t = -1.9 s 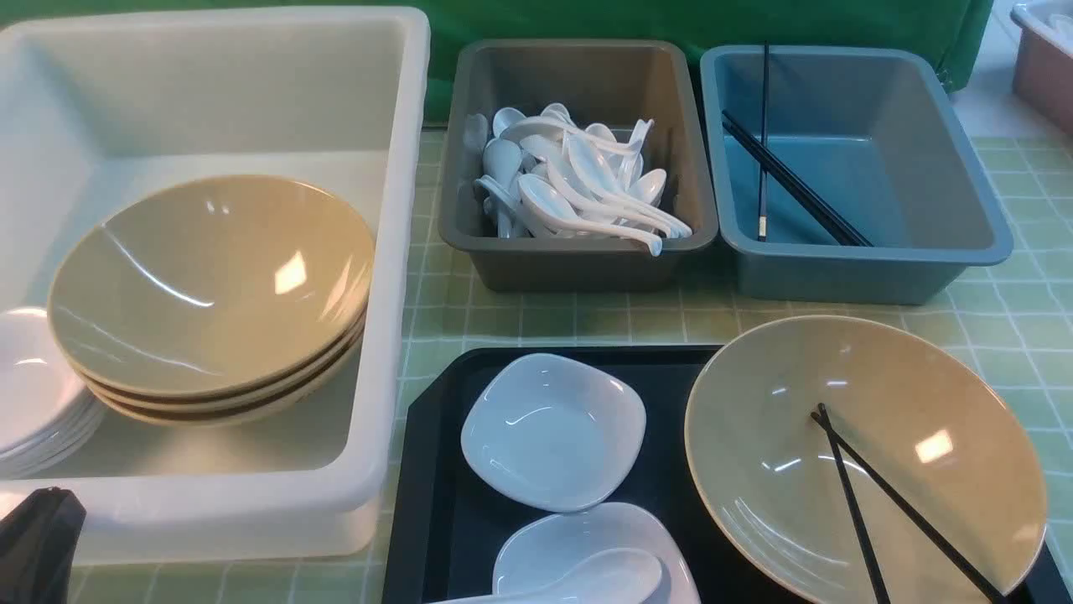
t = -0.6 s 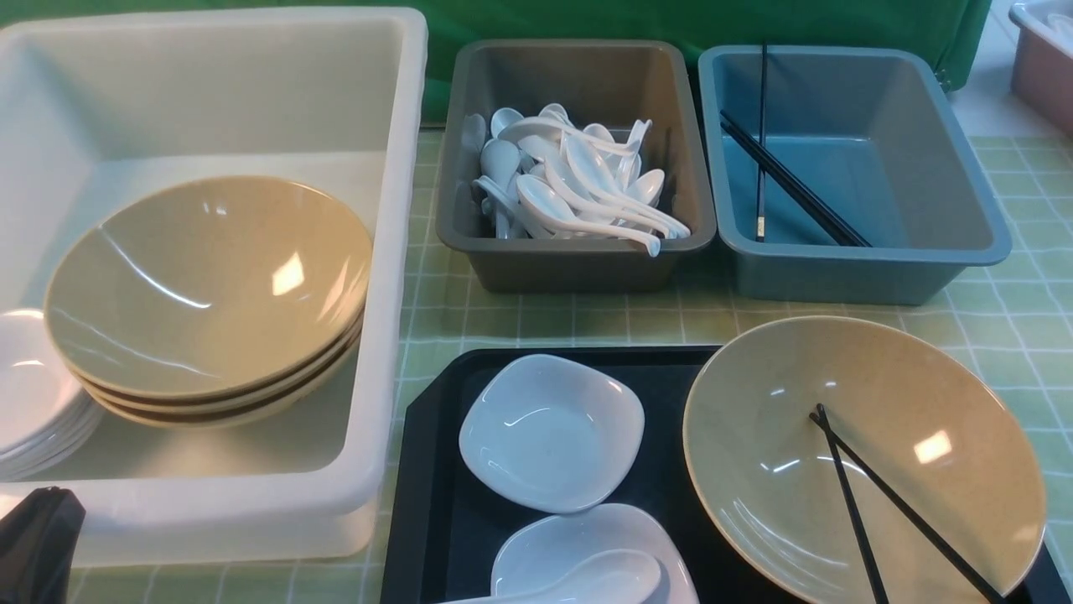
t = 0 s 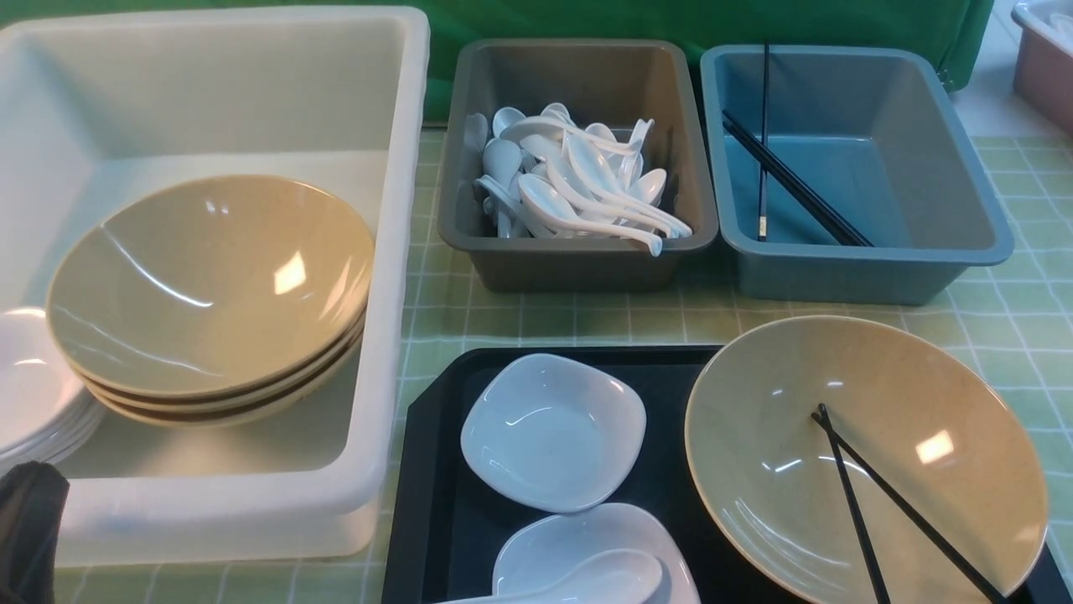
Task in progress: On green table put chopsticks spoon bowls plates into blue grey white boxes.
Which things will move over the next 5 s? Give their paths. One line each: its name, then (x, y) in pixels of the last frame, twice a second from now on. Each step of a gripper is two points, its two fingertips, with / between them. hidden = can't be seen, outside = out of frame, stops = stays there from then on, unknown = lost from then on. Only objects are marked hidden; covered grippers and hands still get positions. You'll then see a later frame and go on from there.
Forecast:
black chopstick: (860, 527) (860, 527) (860, 527) (860, 527) (860, 527) (858, 528) (855, 530) (910, 530) (907, 527) (893, 524) (881, 520)
robot's left gripper: (51, 482)/(51, 482) outside outside outside (317, 271)/(318, 271) (419, 384)/(433, 401) (340, 347)/(399, 422) (311, 449)/(360, 537) (311, 448)/(360, 537) (311, 448)/(360, 537) (306, 469)/(353, 560)
robot's right gripper: outside outside outside outside (978, 354)/(1014, 348) (806, 427)/(892, 396) (789, 476)/(873, 448) (844, 485)/(863, 479) (848, 470)/(854, 469) (814, 456)/(841, 452) (781, 417)/(862, 408)

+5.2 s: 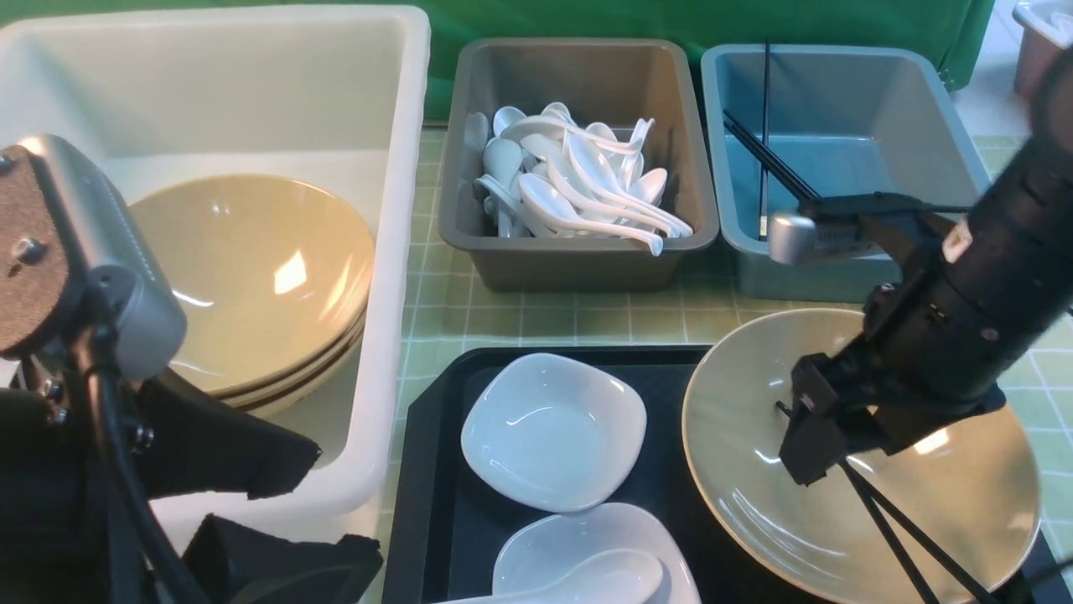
black chopstick: (877, 518) (877, 518) (877, 518) (885, 517) (909, 520) (899, 419) (872, 244) (839, 116) (783, 164) (736, 163) (736, 163)
black chopstick: (900, 515) (900, 515) (900, 515) (903, 515) (916, 519) (904, 417) (878, 243) (846, 116) (799, 164) (781, 164) (781, 164)
robot's left gripper: (305, 473)/(351, 564) (305, 473)/(351, 565) (306, 482)/(351, 575) (305, 491)/(350, 585) (305, 491)/(350, 585) (305, 491)/(350, 585) (305, 491)/(350, 585) (311, 471)/(358, 562) (318, 468)/(367, 557) (332, 405)/(390, 481) (388, 444)/(448, 497)
robot's right gripper: (787, 433)/(868, 418) (776, 396)/(856, 382) (782, 475)/(863, 446) (840, 490)/(912, 461) (881, 495)/(888, 492) (874, 489)/(881, 487) (833, 281)/(841, 279) (834, 23)/(840, 26) (804, 122)/(817, 131) (822, 21)/(865, 39) outside

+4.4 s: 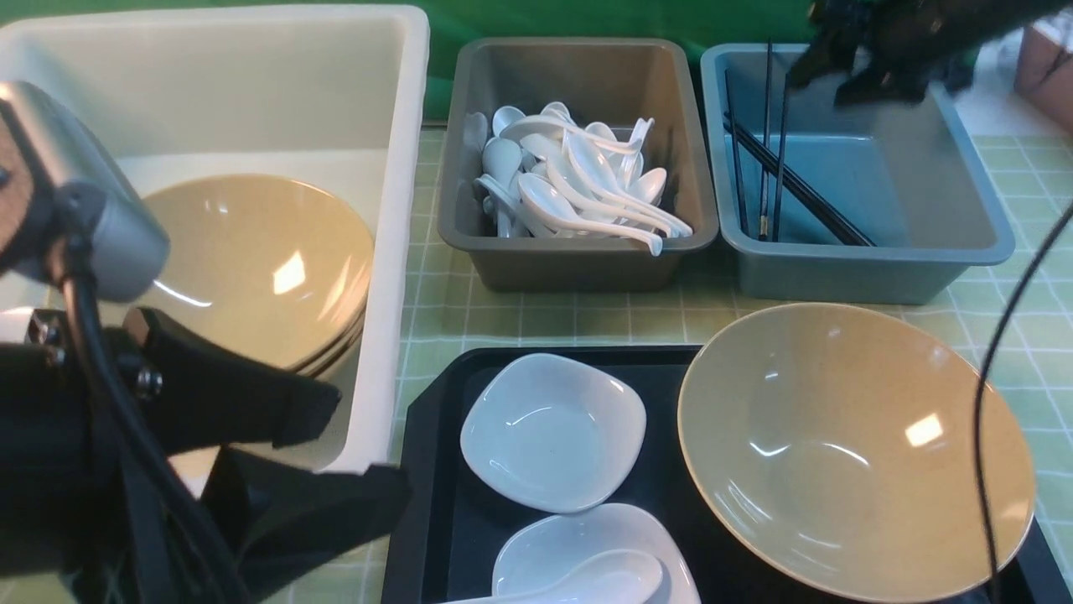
white soup spoon: (570, 587) (570, 587) (570, 587) (570, 587) (570, 587) (548, 541) (562, 313) (562, 159) (525, 141) (518, 133) (518, 133)
robot's left gripper: (329, 423)/(383, 504) (384, 402)/(447, 452) (352, 512)/outside (132, 499)/outside (96, 513)/outside (96, 514)/outside (97, 309)/(166, 411) (142, 236)/(218, 324) (256, 305)/(321, 380) (418, 316)/(480, 362) (593, 330)/(648, 356)
robot's right gripper: (804, 72)/(843, 94) outside (683, 412)/(682, 341) (497, 602)/(486, 529) outside/(447, 554) (427, 580)/(427, 559) (462, 268)/(470, 255) (537, 23)/(551, 21) (531, 49)/(587, 45) (744, 7)/outside (918, 259)/(962, 187)

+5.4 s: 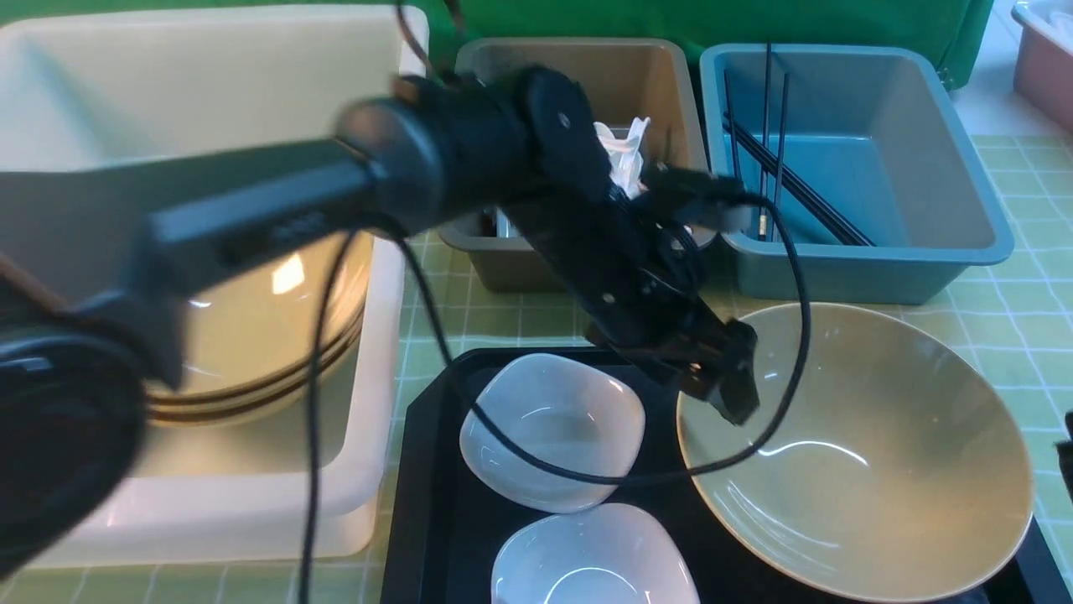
large beige bowl: (857, 451) (857, 471) (560, 351) (263, 231) (157, 206) (205, 242) (198, 268) stops
robot's left gripper: (680, 379)/(744, 416) (744, 421)/(746, 422) (611, 160)/(613, 160) outside (43, 271)/(45, 269) (102, 288)/(104, 286) (88, 318)/(142, 276) outside/(56, 241) (332, 244)/(413, 266) (519, 411)/(586, 450) (501, 374)/(562, 414)
robot's right gripper: outside outside outside (776, 229)/(776, 225) (650, 201)/(653, 194) (633, 235)/(637, 226) (634, 247)/(638, 238) (635, 261)/(641, 248) (716, 357)/(719, 339) (940, 376)/(936, 343) (938, 430)/(932, 391)

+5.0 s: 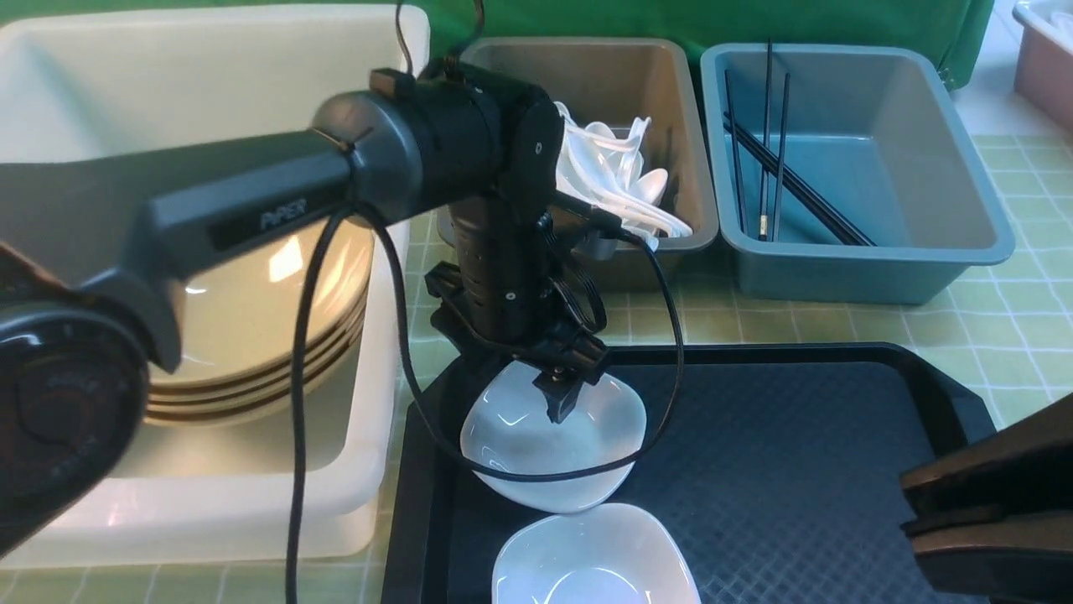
small white dish: (553, 431) (562, 436) (585, 410) (574, 323) (513, 144) (25, 188) hidden (0, 362) stops
robot's left gripper: (501, 374)/(562, 414) (497, 410)/(542, 437) (542, 429)/(544, 430) (562, 313)/(564, 314) (456, 136)/(458, 137) outside outside outside outside outside outside
robot's right gripper: (938, 430)/(932, 391) (940, 440)/(933, 393) (940, 442)/(932, 390) (932, 412)/(926, 357) (811, 228)/(819, 189) (757, 257)/(767, 217) (744, 278)/(745, 273) (740, 248)/(741, 243) stops

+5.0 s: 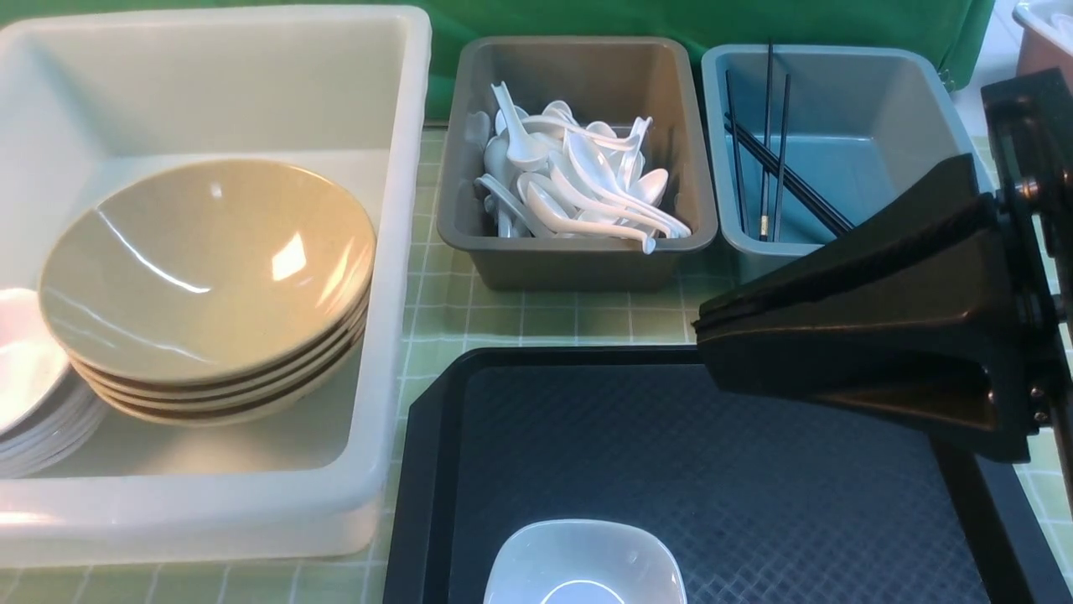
small white dish: (583, 597) (583, 597) (583, 597) (592, 584) (600, 571) (584, 478) (384, 265) (3, 163) hidden (0, 329) (0, 348)
robot's left gripper: outside (360, 305)/(417, 347) (546, 461)/(574, 521) (570, 513)/(592, 567) (590, 559)/(592, 563) (578, 453)/(579, 455) (375, 205)/(376, 205) outside outside outside outside
robot's right gripper: (732, 245)/(734, 239) (771, 325)/(772, 315) (947, 470)/(943, 452) (954, 484)/(950, 465) (940, 424)/(937, 405) (938, 417)/(935, 393) (906, 344)/(904, 317) (737, 353)/(738, 328) (735, 354)/(737, 324) (734, 353)/(736, 318) (733, 348)/(735, 310)

